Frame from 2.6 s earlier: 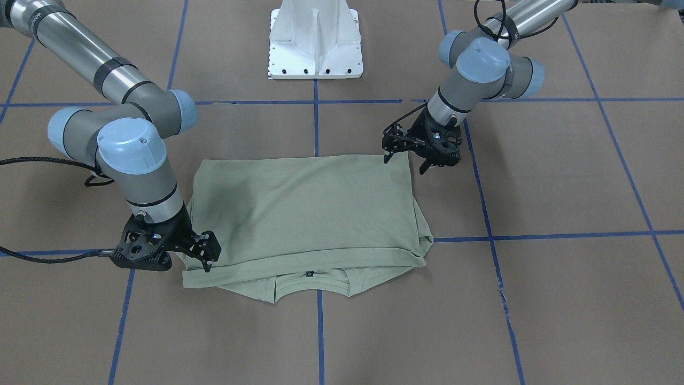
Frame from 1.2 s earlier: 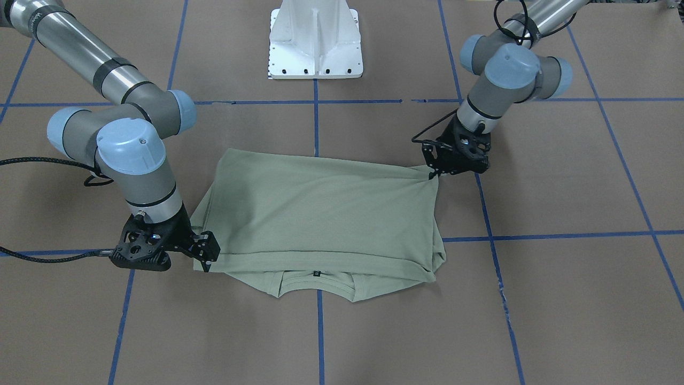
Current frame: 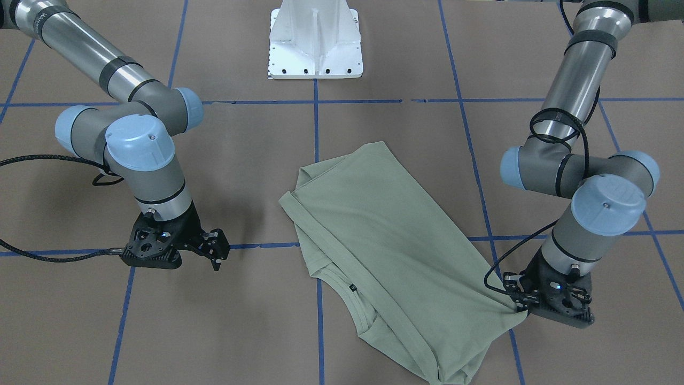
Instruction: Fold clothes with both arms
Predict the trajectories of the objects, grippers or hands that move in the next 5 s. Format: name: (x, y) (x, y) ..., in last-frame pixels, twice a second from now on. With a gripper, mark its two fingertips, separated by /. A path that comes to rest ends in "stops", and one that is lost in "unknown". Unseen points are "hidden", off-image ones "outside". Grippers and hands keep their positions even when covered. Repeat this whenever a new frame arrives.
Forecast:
green T-shirt: (400, 263) (400, 263) (401, 263) (401, 263) (401, 263) (400, 262) (396, 260) (393, 257) (373, 247) (345, 233) (321, 221)
robot's left gripper: (522, 314)/(521, 313) (528, 304)/(496, 291) (534, 300)/(490, 283) (536, 297)/(493, 280) stops
robot's right gripper: (217, 268)/(174, 265) (275, 274)/(231, 270) (321, 273)/(282, 272) (332, 266)/(301, 266) (329, 269)/(302, 270) (326, 268)/(303, 269) (316, 269)/(313, 269) (313, 258)/(312, 258) (284, 201)/(283, 201) (257, 162)/(256, 162) (243, 176)/(241, 176)

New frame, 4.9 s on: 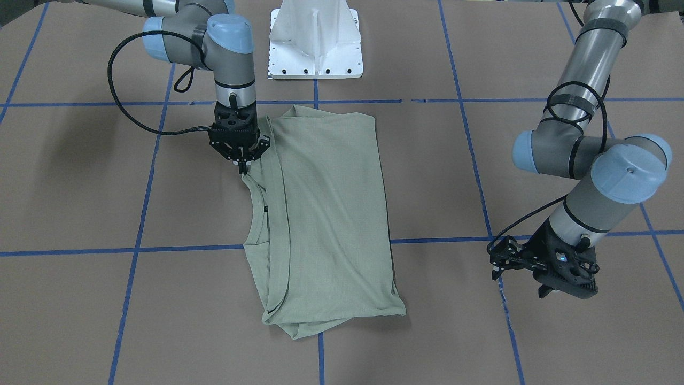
green T-shirt: (322, 221) (320, 221) (320, 221) (319, 221) (315, 221) (311, 221) (308, 221) stops
robot's left gripper: (538, 295)/(495, 278) (538, 295)/(495, 278) (538, 295)/(495, 278) (538, 295)/(495, 279) (538, 295)/(495, 278) (538, 295)/(494, 278) (537, 295)/(494, 278) (536, 295)/(493, 278) (530, 292)/(486, 276) (508, 283)/(466, 267) (501, 277)/(459, 261)
robot's right gripper: (244, 173)/(243, 173) (252, 184)/(232, 184) (298, 193)/(259, 194) (292, 179)/(254, 182) (286, 170)/(250, 173) (262, 175)/(227, 179) (222, 180)/(185, 184) (194, 186)/(155, 190) (216, 200)/(174, 207) (258, 223)/(216, 230) (248, 231)/(208, 238)

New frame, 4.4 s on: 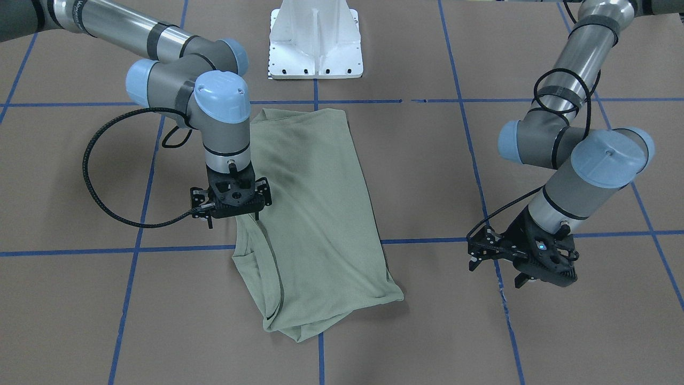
robot's left gripper: (515, 286)/(473, 270) (501, 279)/(459, 262) (501, 276)/(459, 259) (503, 273)/(462, 256) (503, 273)/(462, 256) (504, 273)/(463, 256) (504, 271)/(463, 255) (503, 270)/(462, 254) (497, 266)/(457, 249) (464, 219)/(428, 206) (397, 151)/(365, 141)
robot's right gripper: (253, 218)/(212, 225) (252, 229)/(212, 236) (221, 238)/(180, 247) (230, 246)/(188, 255) (278, 234)/(239, 246) (279, 228)/(241, 240) (267, 225)/(230, 238) (234, 234)/(196, 248) (178, 249)/(135, 266) (197, 222)/(150, 237) (211, 174)/(172, 180)

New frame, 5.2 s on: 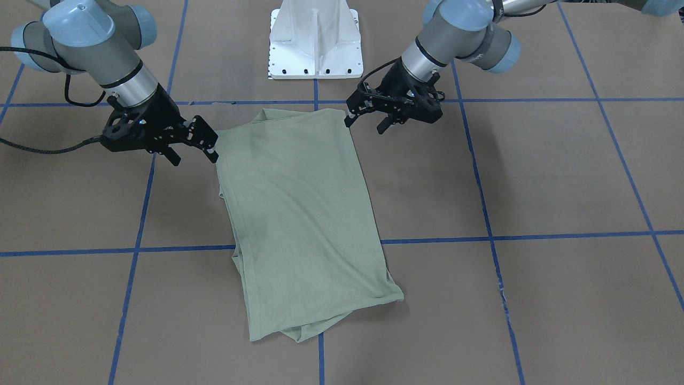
robot's left gripper: (378, 135)/(348, 128) (351, 110)/(327, 110) (347, 112)/(325, 113) (349, 118)/(327, 119) (345, 120)/(327, 121) (344, 120)/(328, 121) (336, 121)/(333, 121) stops
robot's right gripper: (215, 163)/(180, 166) (228, 154)/(198, 153) (232, 153)/(202, 152) (233, 153)/(203, 152) (232, 153)/(202, 152) (231, 153)/(201, 152) (233, 152)/(204, 150) (242, 147)/(218, 137) (262, 135)/(242, 120) (266, 135)/(246, 120) (260, 145)/(240, 129)

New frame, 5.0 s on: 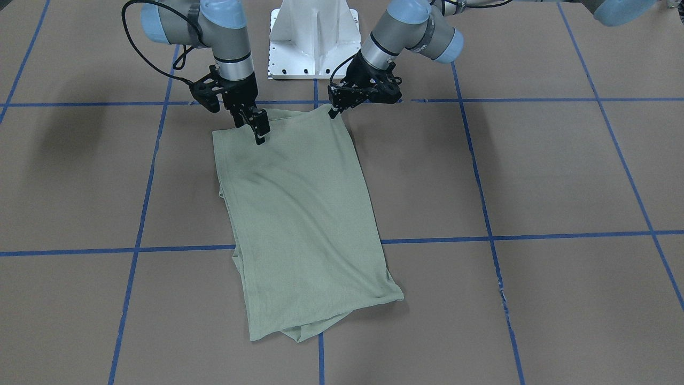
green T-shirt: (303, 222) (303, 222) (304, 222) (304, 216) (304, 210) (300, 178) (298, 167) (300, 184) (302, 201) (302, 208) (302, 208)
robot's left gripper: (332, 119)/(330, 119) (332, 119)/(330, 119) (332, 119)/(330, 119) (332, 118)/(330, 118) (327, 106)/(325, 106) (327, 73)/(325, 72) (335, 80)/(333, 79) (345, 127)/(343, 127) (356, 181)/(353, 181) (364, 212)/(361, 212) (371, 216)/(361, 216)
robot's right gripper: (260, 145)/(240, 129) (262, 141)/(242, 126) (263, 140)/(248, 128) (257, 137)/(256, 136) (258, 129)/(257, 128) (255, 70)/(254, 69) (257, 69)/(256, 68) (261, 115)/(259, 114) (274, 177)/(272, 175) (274, 224)/(273, 223) (276, 230)/(268, 226)

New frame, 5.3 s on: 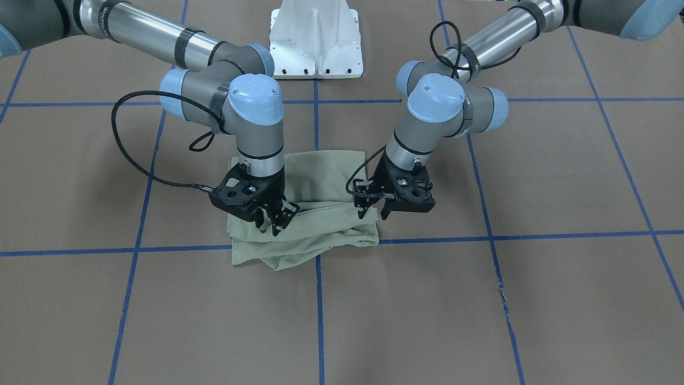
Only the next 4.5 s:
robot's left gripper: (394, 222)/(364, 219) (420, 225)/(382, 218) (420, 225)/(382, 217) (419, 222)/(381, 214) (411, 215)/(374, 208) (378, 199)/(343, 195) (378, 210)/(344, 211) (393, 235)/(358, 240) (415, 261)/(379, 270) (457, 254)/(417, 253)
robot's right gripper: (278, 234)/(254, 224) (299, 198)/(262, 189) (303, 192)/(266, 189) (279, 231)/(240, 227) (235, 280)/(192, 269) (218, 288)/(171, 280) (218, 285)/(171, 279) (213, 280)/(166, 273) (209, 278)/(163, 272) (169, 279)/(118, 280)

